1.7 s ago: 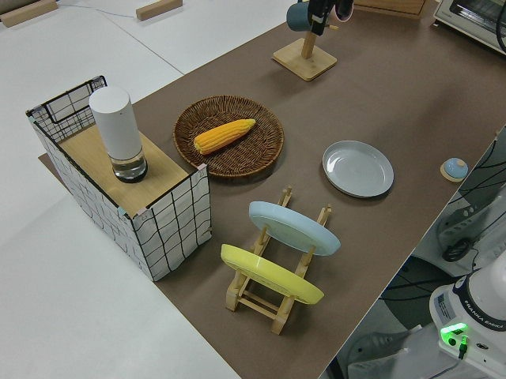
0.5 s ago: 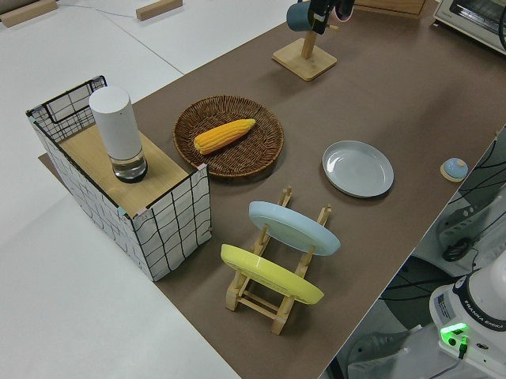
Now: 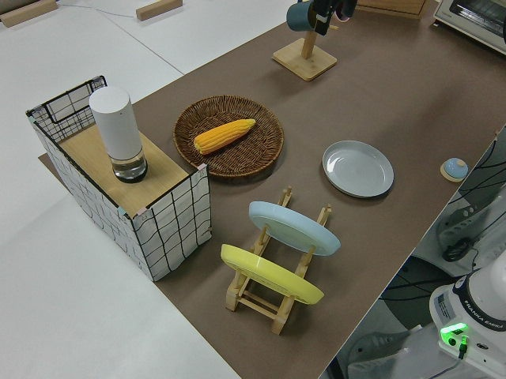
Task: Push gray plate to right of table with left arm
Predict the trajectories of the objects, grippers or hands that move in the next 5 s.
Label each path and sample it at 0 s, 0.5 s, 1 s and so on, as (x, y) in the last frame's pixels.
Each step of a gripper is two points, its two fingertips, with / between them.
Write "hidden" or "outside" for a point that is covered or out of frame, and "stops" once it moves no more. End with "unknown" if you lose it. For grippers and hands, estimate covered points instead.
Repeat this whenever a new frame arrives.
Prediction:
black robot gripper: (321, 34)/(348, 17) (310, 73)/(336, 55) (299, 112)/(324, 93) (301, 141)/(325, 121) (311, 163)/(335, 142) (322, 186)/(344, 164) (327, 190)/(348, 168) (331, 194)/(352, 171) (333, 193)/(352, 173) (335, 191)/(351, 174) (337, 189)/(349, 176)

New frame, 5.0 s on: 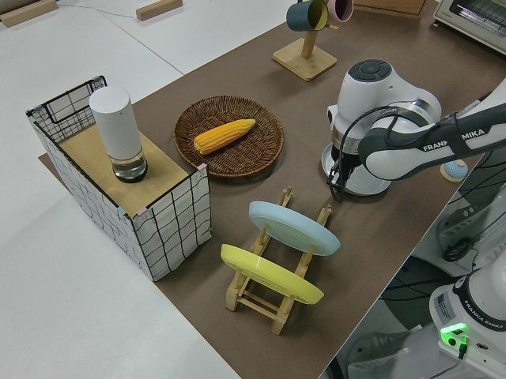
gray plate: (357, 167) (356, 166) (360, 161) (366, 154) (375, 147) (392, 137) (400, 130) (408, 123) (415, 115) (421, 107) (426, 99)
black robot gripper: (337, 189)/(349, 176) (340, 186)/(346, 180) (346, 180)/(349, 177) (353, 172)/(356, 169) (362, 164)/(365, 161) (378, 154)/(382, 151) (387, 147)/(390, 144) (395, 140)/(398, 136) (403, 131)/(406, 128) (410, 123)/(413, 120) (415, 114)/(418, 111)

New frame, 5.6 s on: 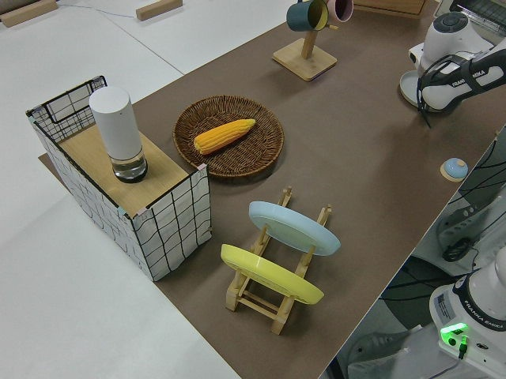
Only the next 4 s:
black robot gripper: (418, 105)/(421, 102) (420, 99)/(424, 96) (419, 99)/(428, 87) (403, 97)/(415, 82) (386, 96)/(400, 77) (369, 94)/(385, 72) (349, 77)/(370, 56) (329, 58)/(354, 39) (308, 39)/(338, 22)

